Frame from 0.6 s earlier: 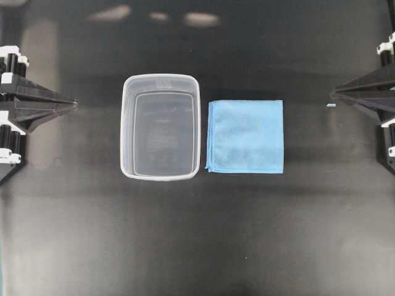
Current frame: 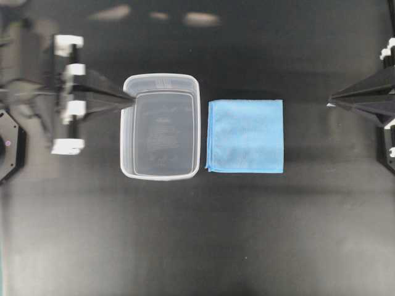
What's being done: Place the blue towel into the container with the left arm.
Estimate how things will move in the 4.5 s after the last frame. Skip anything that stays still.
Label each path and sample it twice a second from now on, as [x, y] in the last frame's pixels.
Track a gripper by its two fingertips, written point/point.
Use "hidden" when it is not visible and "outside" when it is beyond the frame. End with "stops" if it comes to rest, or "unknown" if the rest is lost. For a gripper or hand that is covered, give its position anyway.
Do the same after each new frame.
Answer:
blue towel: [246, 136] [246, 136] [246, 136] [246, 136] [246, 136] [243, 133] [219, 115] [169, 113] [161, 118] [158, 131]
robot's left gripper: [130, 97]/[130, 101] [189, 95]/[189, 100] [225, 81]/[230, 126] [244, 104]/[244, 143] [245, 116]/[245, 150] [250, 129]/[250, 135] [215, 100]/[214, 107] [165, 103]/[164, 110] [160, 103]/[159, 110] [161, 86]/[162, 132]
robot's right gripper: [339, 100]/[338, 91] [358, 117]/[356, 70] [368, 117]/[366, 66] [383, 114]/[380, 63] [386, 114]/[382, 63] stops

